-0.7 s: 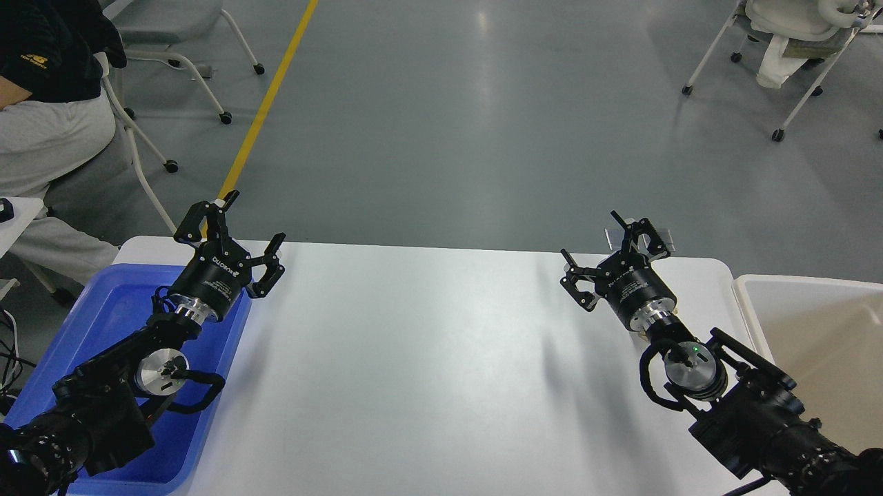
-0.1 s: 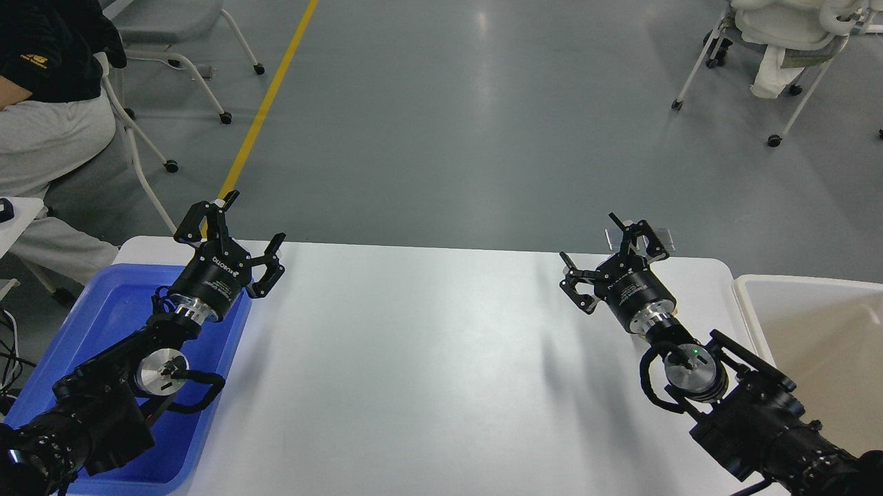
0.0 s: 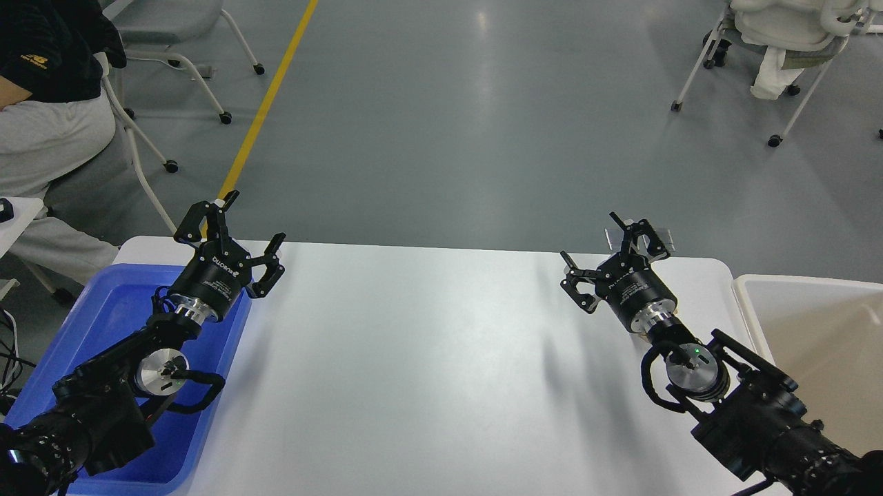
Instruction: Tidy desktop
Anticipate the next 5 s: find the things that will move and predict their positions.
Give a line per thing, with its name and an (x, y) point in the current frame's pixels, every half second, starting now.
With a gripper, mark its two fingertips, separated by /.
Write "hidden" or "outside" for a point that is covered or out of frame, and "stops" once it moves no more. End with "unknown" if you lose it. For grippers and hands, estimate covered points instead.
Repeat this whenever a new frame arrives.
crumpled brown paper ball: hidden hidden (654, 321) (654, 321) (654, 321) (654, 321) (654, 321) (653, 320) (647, 317) (652, 306) (667, 286)
robot's right gripper: (615, 214)/(570, 248) (627, 195)/(585, 236) (637, 209)/(626, 260) (632, 249)/(660, 280) (630, 265)/(674, 271) (622, 282)/(669, 271) (610, 296)/(655, 279) (614, 308)/(654, 293) (620, 310)/(644, 302) (636, 308)/(636, 308) (660, 269)/(660, 269)

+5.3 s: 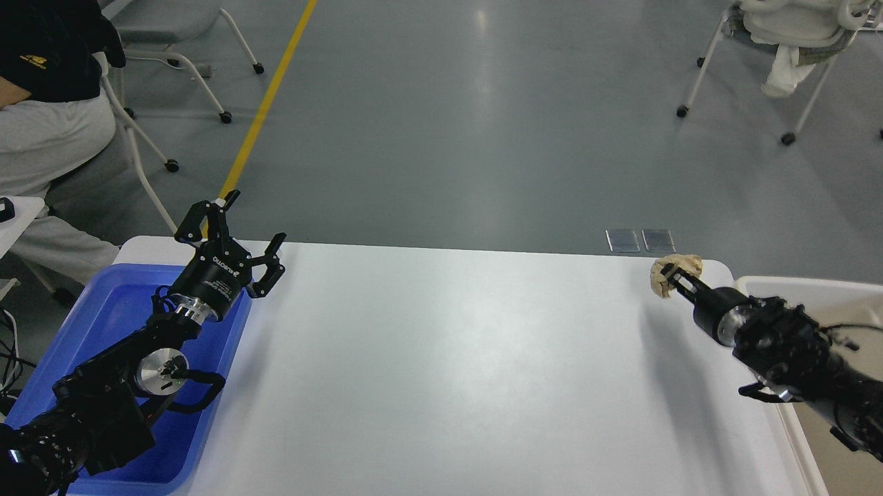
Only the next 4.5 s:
crumpled brown paper ball: (675, 274) (680, 229) (811, 213) (874, 301) (859, 369) (858, 402) hidden hidden hidden hidden
robot's right gripper: (670, 258)/(670, 258) (702, 207)/(702, 207) (836, 211)/(836, 211) outside outside outside/(876, 437) outside/(873, 437) outside/(847, 331) (762, 179)/(713, 219) (654, 162)/(607, 199)

